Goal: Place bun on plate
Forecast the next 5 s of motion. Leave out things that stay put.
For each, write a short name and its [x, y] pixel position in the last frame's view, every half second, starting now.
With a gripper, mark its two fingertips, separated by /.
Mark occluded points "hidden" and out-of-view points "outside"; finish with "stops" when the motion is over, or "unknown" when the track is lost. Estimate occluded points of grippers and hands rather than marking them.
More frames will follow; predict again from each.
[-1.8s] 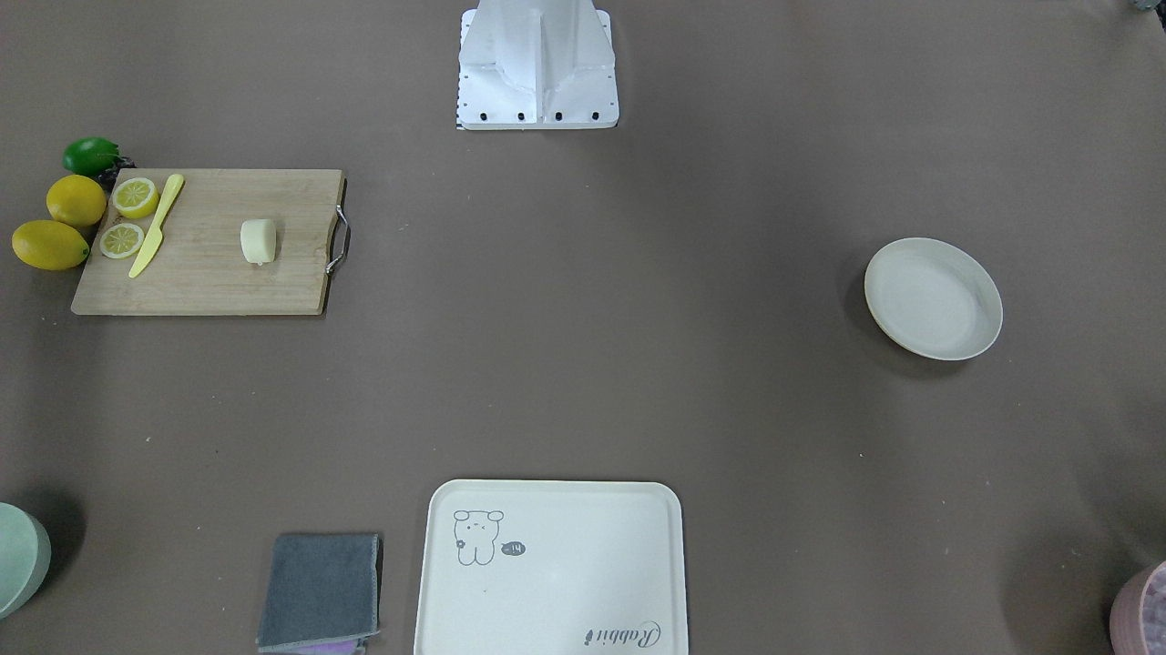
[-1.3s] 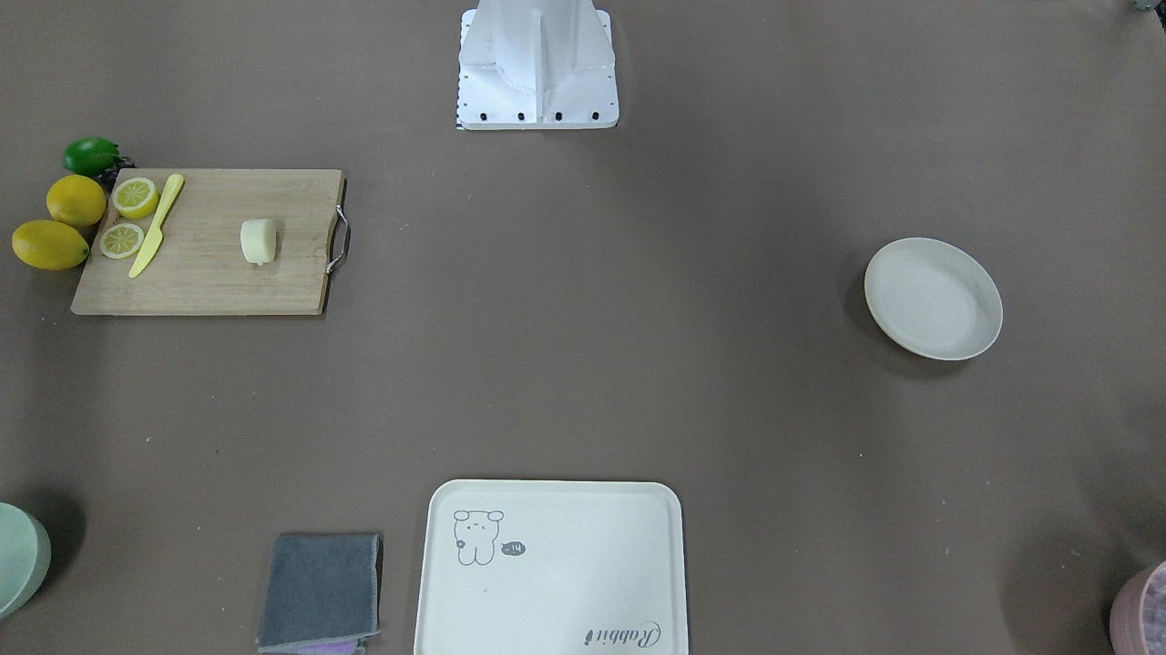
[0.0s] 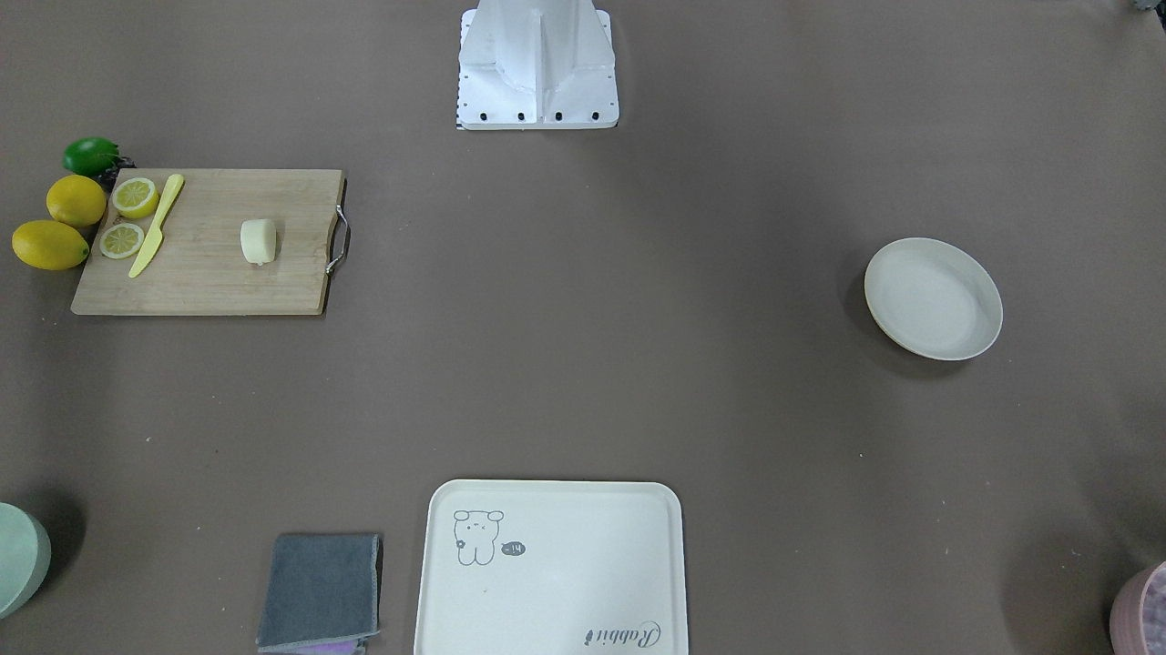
round white plate: [933, 298] [933, 298] [933, 298] [933, 298] [933, 298] [932, 298] [931, 298] [920, 304] [900, 315] [828, 335] [726, 361]
robot's left gripper: outside outside outside/[1108, 368] [1101, 353]/[1044, 332] [1042, 346]/[992, 325] [1026, 343]/[981, 322] [1002, 340]/[978, 329] [987, 335]/[972, 328] [970, 336]/[968, 335] [918, 366]/[915, 365] [810, 385]/[807, 384]

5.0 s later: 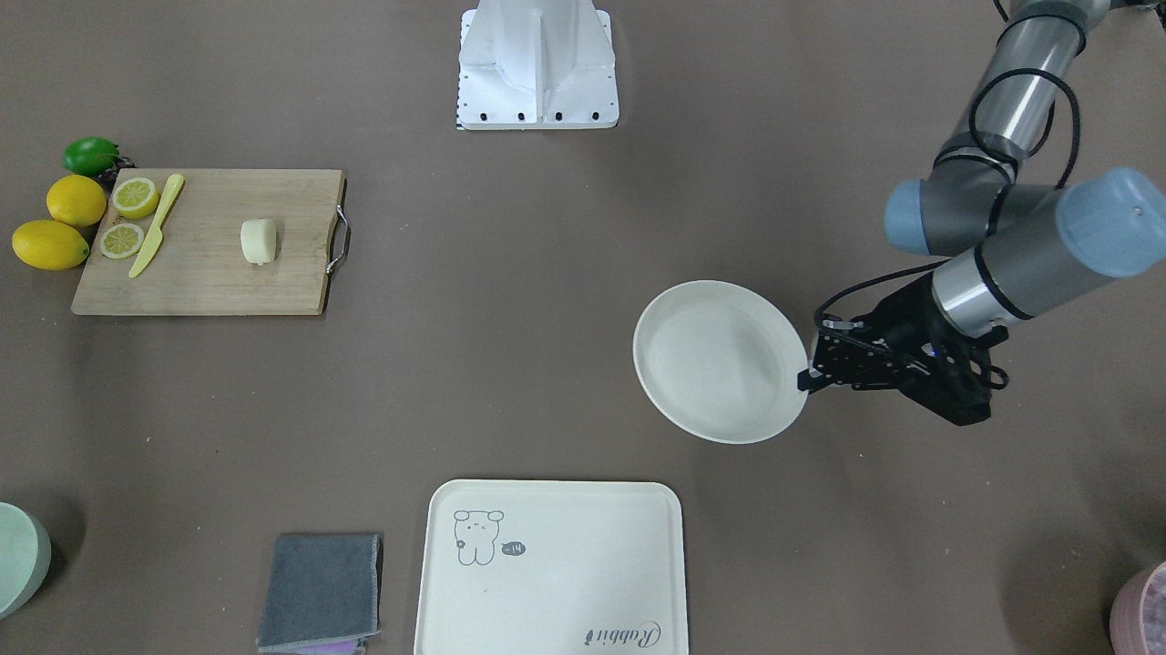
round white plate: [722, 362] [607, 339] [576, 332] [555, 328] [534, 323] stops
robot's left gripper: [803, 385]/[801, 384] [686, 362]/[684, 361] [617, 326]/[614, 325] [614, 320]/[597, 310] [681, 347]/[622, 318] [802, 406]/[734, 381] [912, 460]/[838, 442] [933, 464]/[859, 445] [942, 468]/[868, 451] [957, 471]/[882, 455] [963, 473]/[887, 459]
robot's right gripper: outside outside outside outside [16, 390]/outside [112, 339]/[27, 360] [209, 261]/[136, 273] [260, 235]/[191, 242] [266, 235]/[198, 242] [277, 232]/[212, 241] [268, 231]/[237, 236]

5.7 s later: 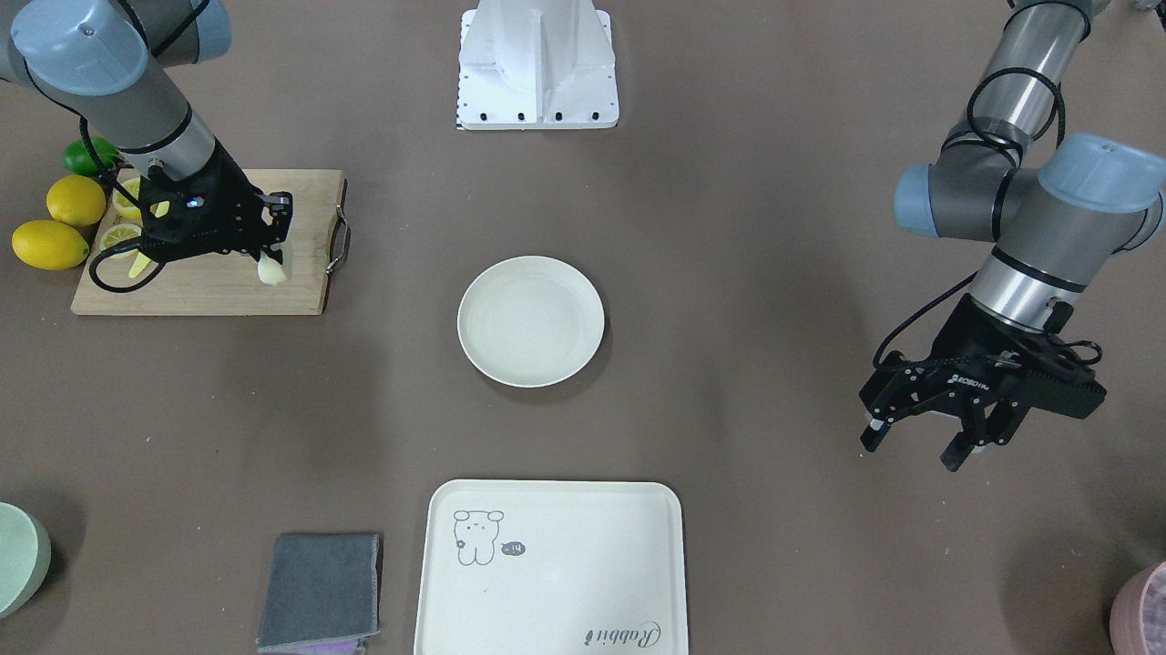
pale steamed bun: [271, 262] [358, 300] [418, 311] [475, 319] [535, 326] [559, 324] [567, 320] stops
robot's left gripper: [945, 467]/[870, 448] [922, 459]/[850, 437] [906, 460]/[833, 435] [908, 462]/[835, 436] [918, 459]/[845, 433] [923, 455]/[850, 430] [1006, 468]/[931, 450] outside/[1107, 462] outside outside outside
robot's right gripper: [274, 252]/[264, 254] [356, 296]/[349, 299] [461, 330]/[454, 333] [520, 314]/[513, 317] [553, 291]/[515, 310] [567, 272]/[503, 304] [485, 337]/[410, 364] [269, 437]/[178, 462] [52, 479]/outside outside outside

